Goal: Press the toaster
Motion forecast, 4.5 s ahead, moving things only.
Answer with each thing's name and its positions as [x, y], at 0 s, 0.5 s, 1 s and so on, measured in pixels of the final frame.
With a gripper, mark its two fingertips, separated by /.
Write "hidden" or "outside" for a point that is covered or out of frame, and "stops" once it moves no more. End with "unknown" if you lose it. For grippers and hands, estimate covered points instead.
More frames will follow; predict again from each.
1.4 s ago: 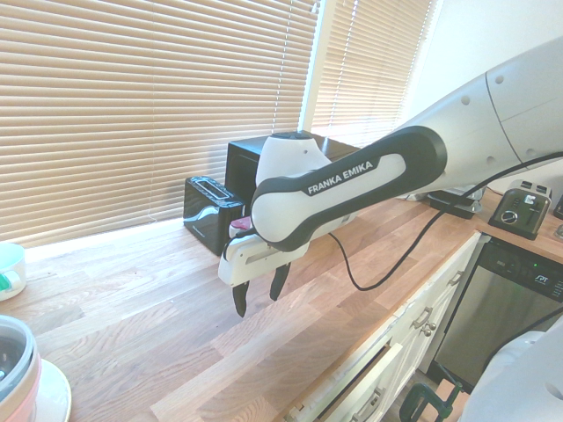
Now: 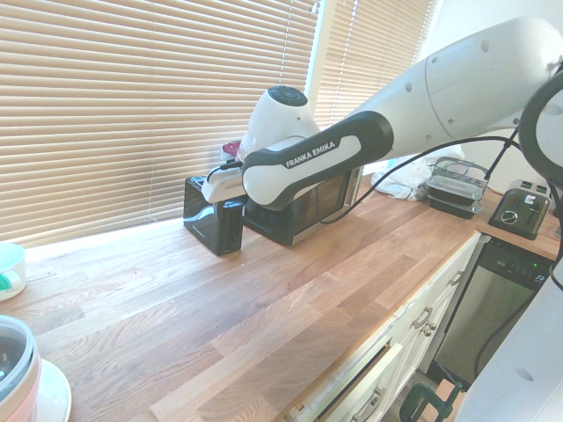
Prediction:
robot gripper: [220, 225]/[248, 217] [223, 217]/[250, 210] [226, 208]/[252, 203] [224, 209]/[245, 204] [230, 206]/[242, 203] [237, 204]/[240, 203] [239, 208]/[241, 207] [238, 211]/[240, 210] [235, 220]/[237, 219] [233, 227]/[235, 226]

